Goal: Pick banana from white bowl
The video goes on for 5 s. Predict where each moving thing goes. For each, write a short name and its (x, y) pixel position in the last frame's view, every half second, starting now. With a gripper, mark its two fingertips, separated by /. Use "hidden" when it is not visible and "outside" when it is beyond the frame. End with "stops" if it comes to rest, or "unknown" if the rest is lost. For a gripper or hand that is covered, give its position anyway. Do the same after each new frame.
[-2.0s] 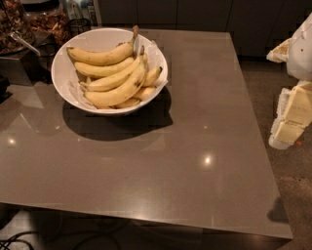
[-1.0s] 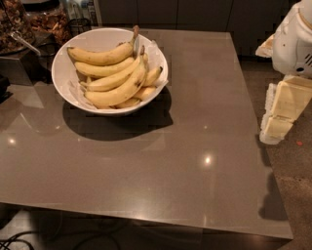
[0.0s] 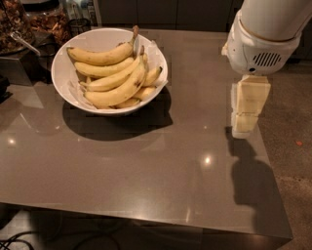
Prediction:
white robot gripper with cream fingers: (239, 136)/(223, 53) (216, 124)/(197, 44) (192, 111)/(174, 46) (167, 96)/(153, 54) (151, 90)/(137, 57) (140, 89)/(128, 57) (133, 88)/(120, 59) (129, 91)/(117, 61) (127, 94)/(116, 64) (129, 98)/(117, 68) (130, 102)/(119, 73)

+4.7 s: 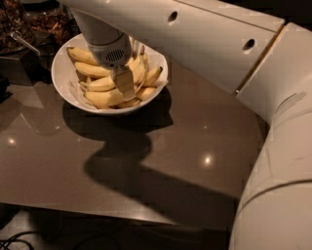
yellow banana with dark stem: (122, 90) (122, 90) (122, 90) (122, 90) (123, 91) (124, 93) (127, 94) (129, 96) stops
white robot gripper with cream fingers: (129, 99)/(117, 69) (130, 103)/(119, 74) (130, 104)/(120, 77) (130, 104)/(120, 78) (130, 102)/(123, 82) (129, 100)/(126, 86) (131, 97)/(128, 87) (133, 92)/(131, 86) (133, 86)/(131, 82) (133, 86)/(131, 82) (135, 92)/(130, 75)

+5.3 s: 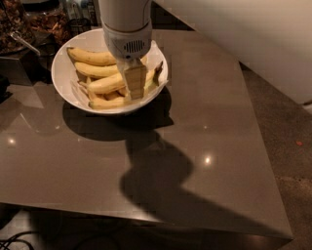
white robot gripper with cream fingers: (137, 98)/(128, 68) (142, 112)/(124, 49) (139, 104)/(126, 56) (136, 96)/(129, 63) (134, 94)/(128, 63) (131, 90)/(128, 74) (130, 90)/(128, 80) (130, 96)/(127, 76) (130, 95)/(127, 77) (130, 95)/(127, 78) (131, 99)/(127, 78)

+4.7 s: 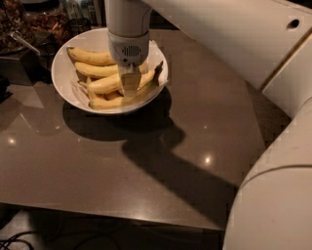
white robot gripper with cream fingers: (130, 97)/(127, 79) (131, 100)/(128, 78) (131, 101)/(127, 78) (131, 101)/(127, 78) (131, 101)/(127, 78) (133, 103)/(126, 76) (133, 104)/(126, 76) (131, 103)/(126, 76) (130, 103)/(126, 80) (130, 104)/(126, 85) (131, 106)/(128, 90)

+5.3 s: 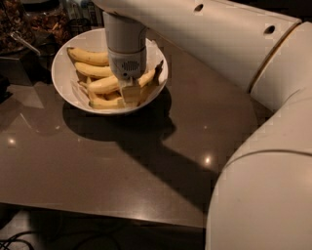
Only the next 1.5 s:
yellow banana with dark stem: (130, 96) (134, 92) (144, 82) (141, 86)
white robot gripper with cream fingers: (131, 106)/(128, 92) (135, 103)/(132, 91) (143, 96)/(140, 82) (140, 100)/(137, 86)

